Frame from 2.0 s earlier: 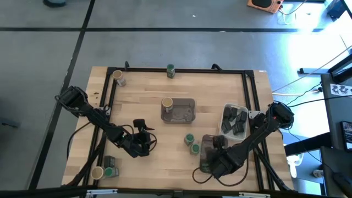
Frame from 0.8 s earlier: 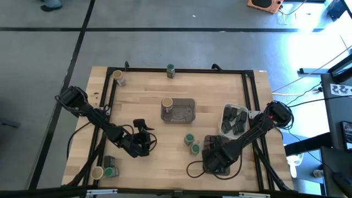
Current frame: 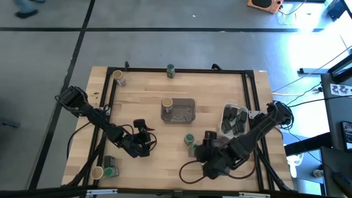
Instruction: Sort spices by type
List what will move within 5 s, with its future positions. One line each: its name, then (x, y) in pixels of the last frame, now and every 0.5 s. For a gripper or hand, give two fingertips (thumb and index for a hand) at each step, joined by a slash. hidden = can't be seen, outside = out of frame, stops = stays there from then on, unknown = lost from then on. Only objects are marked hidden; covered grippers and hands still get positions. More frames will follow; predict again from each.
green-capped spice jar: (198, 150) (173, 150) (168, 151) (164, 149) (163, 148) (163, 147) (163, 141) (162, 127) (164, 136) (166, 142) (163, 144)
robot's left gripper: (155, 130)/(156, 140) (161, 136)/(162, 147) (166, 141)/(165, 153) (168, 142)/(166, 154) (168, 142)/(167, 152) (169, 142)/(168, 151) (165, 129)/(165, 136) (161, 112)/(158, 113) (164, 127)/(162, 126) (168, 131)/(165, 130) (170, 132)/(167, 132)
robot's right gripper: (198, 157)/(199, 147) (172, 153)/(172, 144) (167, 155)/(166, 146) (163, 153)/(163, 144) (162, 151)/(163, 141) (162, 154)/(162, 141) (179, 162)/(180, 147) (184, 163)/(184, 149) (173, 148)/(175, 136) (168, 146)/(170, 136) (165, 148)/(166, 138)

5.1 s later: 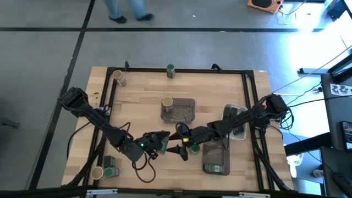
green-capped spice jar: (163, 144) (162, 145) (162, 145) (163, 145) (164, 143) (164, 144) (165, 145) (165, 147) (166, 144) (165, 138) (162, 136)
robot's left gripper: (169, 132)/(167, 132) (169, 133)/(167, 133) (169, 133)/(167, 133) (169, 133)/(167, 133) (170, 130)/(168, 131) (170, 131)/(168, 131) (165, 137)/(163, 138) (162, 136)/(161, 138) (154, 126)/(155, 130) (156, 136)/(158, 145) (151, 144)/(152, 155)
robot's right gripper: (165, 148)/(166, 138) (164, 149)/(166, 140) (163, 148)/(164, 140) (163, 146)/(164, 140) (161, 142)/(164, 138) (161, 144)/(163, 140) (162, 146)/(163, 142) (162, 147)/(163, 143) (164, 148)/(164, 143) (162, 142)/(163, 134) (158, 138)/(160, 130)

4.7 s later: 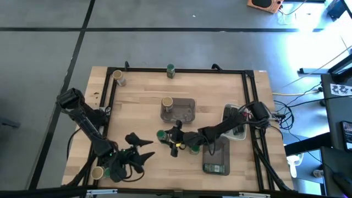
green-capped spice jar: (163, 137) (161, 135) (160, 134) (156, 128) stops
robot's right gripper: (160, 141)/(162, 133) (157, 138)/(159, 131) (156, 137)/(158, 130) (153, 131)/(154, 124) (153, 134)/(153, 126) (153, 134)/(154, 127) (154, 134)/(155, 123) (168, 134)/(168, 121) (198, 150)/(198, 137) (212, 164)/(213, 151) (215, 170)/(216, 157)

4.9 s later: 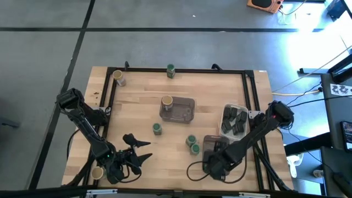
green-capped spice jar: hidden (213, 166) hidden hidden hidden hidden hidden (157, 164) (154, 160) (152, 155) (151, 154)
passerby's hand: outside outside outside outside outside (291, 52)/(293, 56) outside outside outside outside (256, 31)/(259, 35)
robot's left gripper: (151, 143)/(152, 153) (151, 143)/(152, 153) (152, 142)/(153, 152) (152, 142)/(153, 152) (152, 142)/(153, 152) (152, 142)/(153, 152) (152, 142)/(153, 152) (152, 142)/(153, 152) (150, 142)/(151, 152) (147, 140)/(150, 150) (141, 144)/(142, 155)
robot's right gripper: (215, 169)/(216, 156) (212, 167)/(213, 154) (212, 163)/(214, 150) (212, 169)/(212, 156) (212, 169)/(212, 157) (213, 167)/(213, 160) (202, 169)/(203, 161) (168, 172)/(167, 163) (154, 161)/(154, 153) (150, 160)/(150, 152) (150, 158)/(151, 150)

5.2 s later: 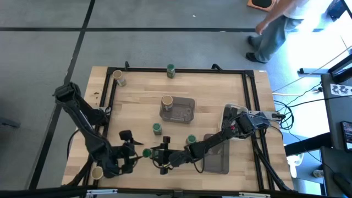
green-capped spice jar: (151, 153) (153, 154) (154, 154) (155, 155) stops
passerby's hand: (256, 31)/(259, 35) (242, 36)/(244, 40) (227, 42)/(229, 45) (205, 45)/(208, 48) (157, 38)/(160, 41) (116, 38)/(119, 42) (33, 12)/(36, 16) outside outside outside outside
robot's left gripper: (143, 145)/(143, 156) (149, 148)/(149, 158) (151, 151)/(150, 159) (158, 150)/(157, 158) (160, 147)/(158, 161) (154, 143)/(153, 157) stops
robot's right gripper: (150, 157)/(151, 149) (150, 157)/(151, 149) (154, 162)/(154, 150) (184, 161)/(184, 150) (192, 159)/(193, 148) (192, 154)/(198, 145) (193, 153)/(199, 144) (195, 152)/(198, 146) (203, 149)/(204, 146) (204, 154)/(206, 148) (201, 155)/(205, 142)

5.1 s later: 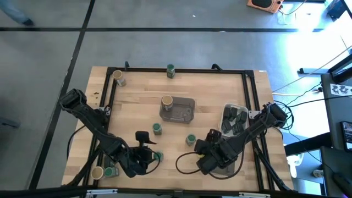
robot's right gripper: (201, 154)/(205, 140) (202, 158)/(205, 143) (203, 156)/(206, 145) (202, 154)/(203, 146) (216, 158)/(218, 149) (226, 155)/(227, 147) (225, 153)/(226, 145) (227, 152)/(229, 144) (226, 151)/(229, 140) (222, 154)/(226, 140) (193, 149)/(199, 136)

